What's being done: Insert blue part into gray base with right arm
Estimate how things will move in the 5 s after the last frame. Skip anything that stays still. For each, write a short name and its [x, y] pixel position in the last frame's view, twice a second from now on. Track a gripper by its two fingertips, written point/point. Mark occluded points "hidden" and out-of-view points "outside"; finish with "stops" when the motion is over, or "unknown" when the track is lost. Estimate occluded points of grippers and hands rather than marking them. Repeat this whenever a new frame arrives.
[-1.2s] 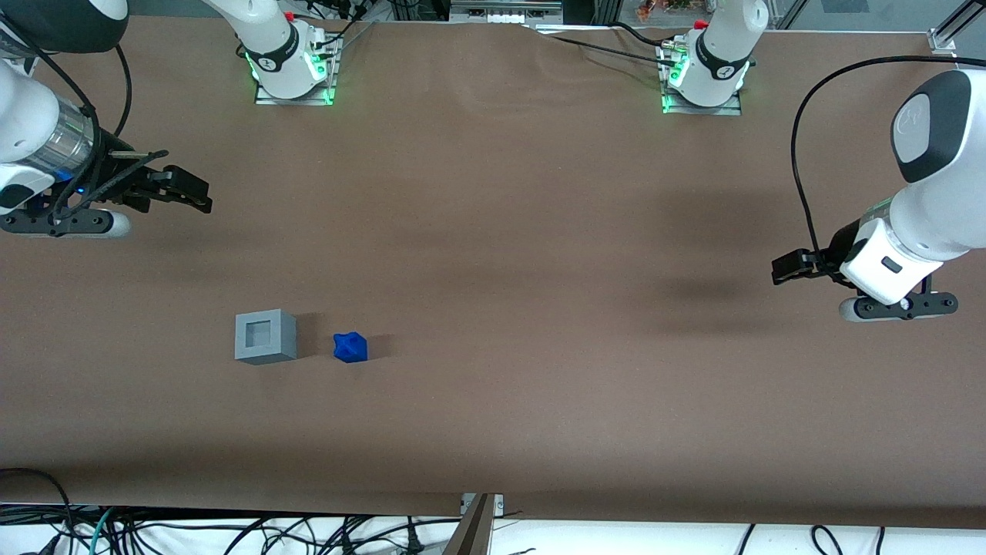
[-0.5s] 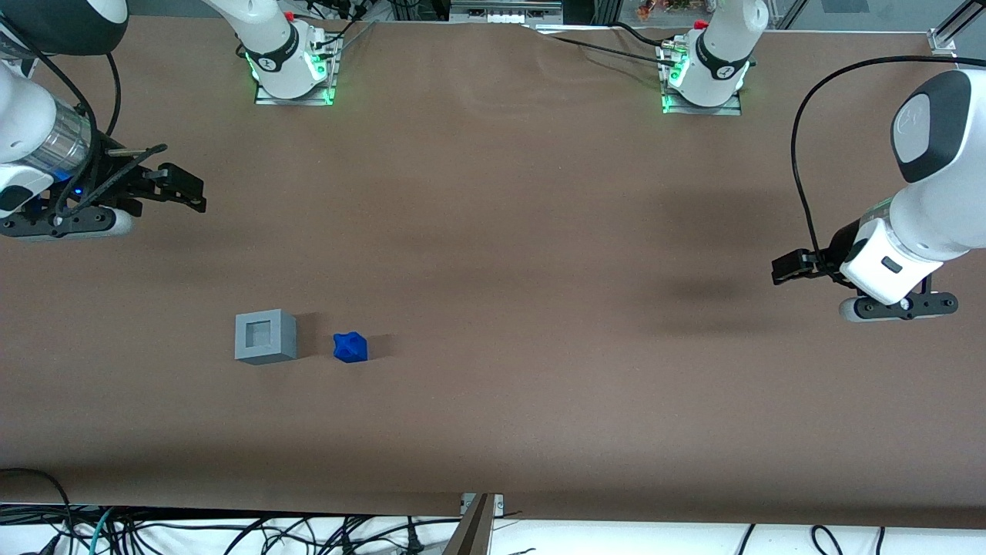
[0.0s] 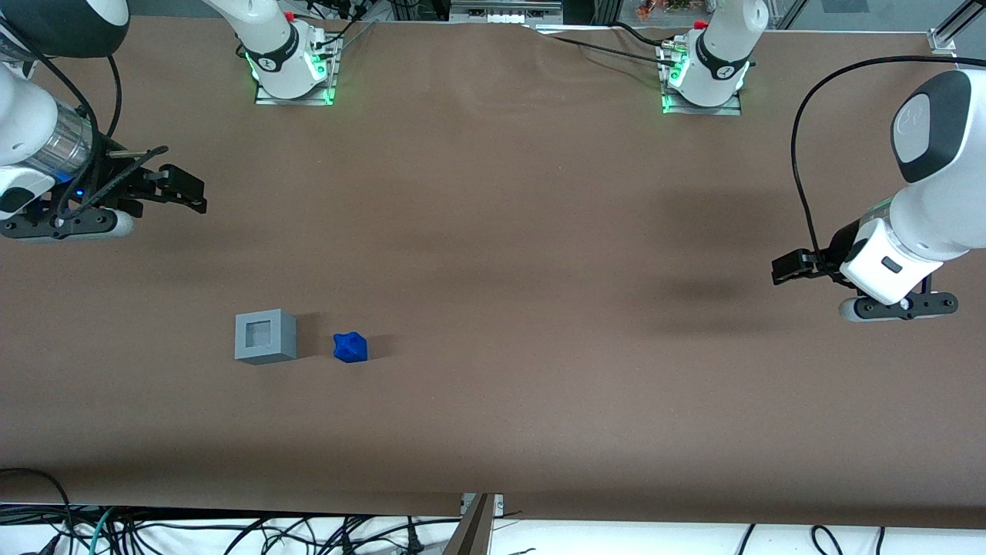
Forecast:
blue part: [351, 347] [351, 347] [351, 347] [351, 347] [351, 347] [351, 347] [351, 347] [351, 347] [351, 347] [350, 347] [311, 331]
gripper: [143, 212]/[201, 208] [143, 213]/[201, 208] [144, 213]/[202, 209] [151, 216]/[208, 211] [195, 258]/[249, 253] [288, 326]/[334, 324] [306, 355]/[350, 354] [318, 352]/[361, 352] [327, 347]/[369, 347] [337, 348]/[362, 348] [313, 331]/[337, 329]

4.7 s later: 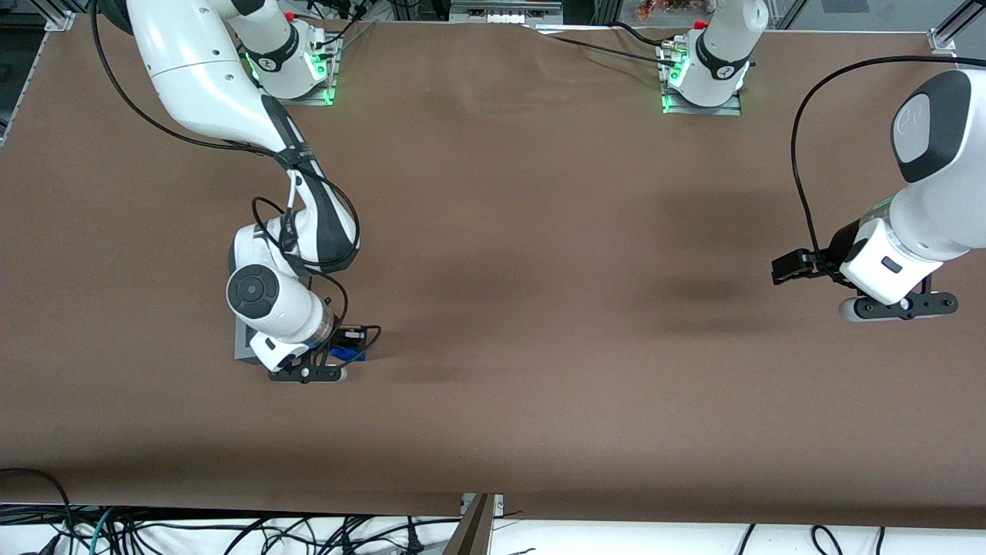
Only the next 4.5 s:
blue part: [350, 347] [291, 323] [251, 322] [251, 325] stops
gripper: [336, 347]/[358, 347] [278, 325]/[303, 322] [229, 327]/[253, 321] [231, 329]/[255, 324] [232, 333]/[256, 328] [234, 336]/[258, 332] [236, 339]/[259, 335] [225, 342]/[263, 336] [181, 321]/[232, 313] [128, 247]/[186, 238]

